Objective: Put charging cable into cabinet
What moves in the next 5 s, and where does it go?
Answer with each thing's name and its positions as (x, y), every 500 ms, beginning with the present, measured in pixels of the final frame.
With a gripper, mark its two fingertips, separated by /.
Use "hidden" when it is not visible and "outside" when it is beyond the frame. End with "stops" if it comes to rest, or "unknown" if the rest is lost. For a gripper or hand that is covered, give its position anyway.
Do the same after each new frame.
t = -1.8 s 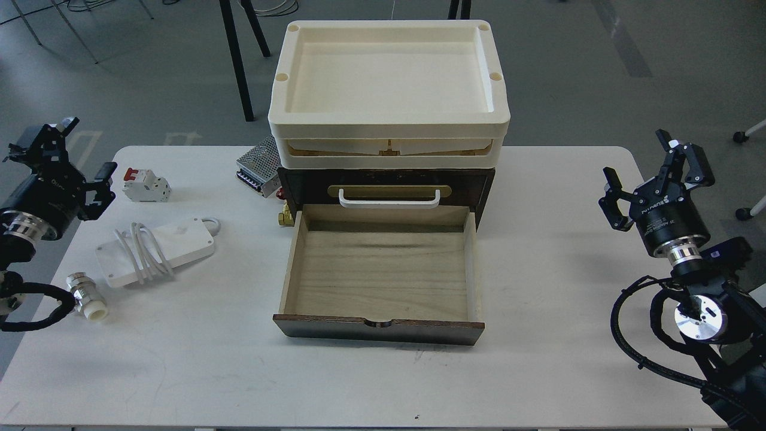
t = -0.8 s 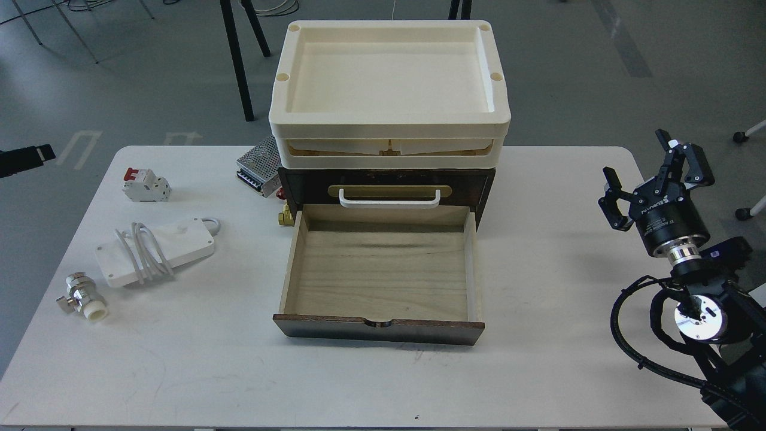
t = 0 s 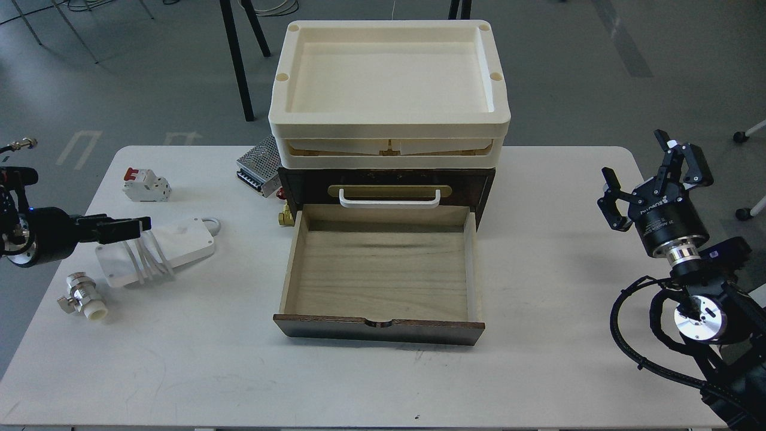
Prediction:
white power strip with wrapped cable: (157, 251) (158, 251) (160, 250) (164, 247) (172, 241) (177, 232) (127, 200) (39, 93) hidden hidden hidden
robot's left gripper: (141, 229)/(99, 229) (150, 240)/(110, 238) (162, 250)/(124, 250) (180, 251)/(144, 252) (164, 246)/(154, 244) (156, 253)/(155, 253) (116, 220)/(116, 220) (11, 142)/(11, 142) outside outside (295, 15)/(295, 15)

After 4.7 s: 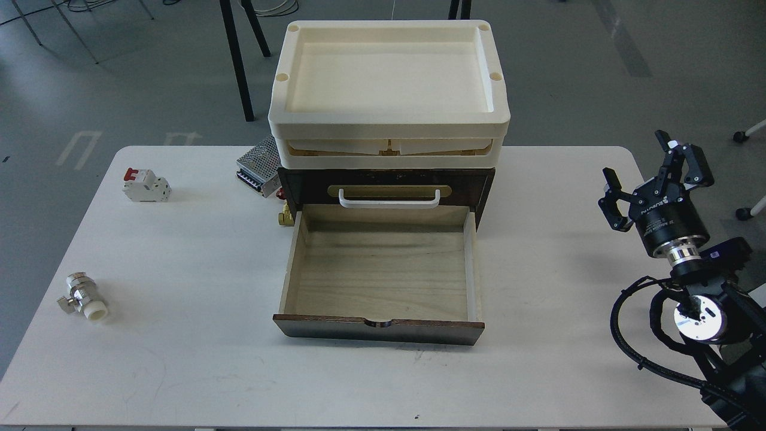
white power strip with wrapped cable: hidden (376, 145) (370, 204) (379, 235) (387, 257) (398, 272) (397, 277) stops
robot's left gripper: outside (328, 109)/(328, 109) (332, 207)/(332, 207) (344, 243)/(344, 243) (358, 268)/(358, 268) (374, 281)/(373, 281) (376, 282)/(361, 278) (377, 272)/(354, 270) (315, 225)/(295, 233) (195, 160)/(190, 193) (57, 107)/(84, 151)

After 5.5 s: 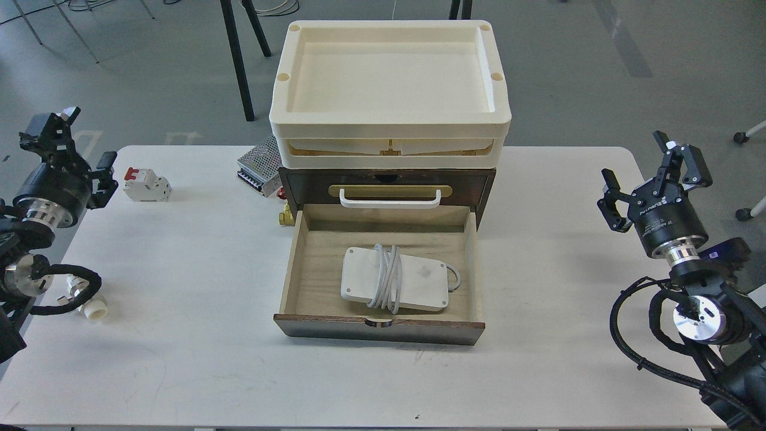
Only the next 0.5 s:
robot's left gripper: (82, 125)/(115, 165) (104, 123)/(137, 162)

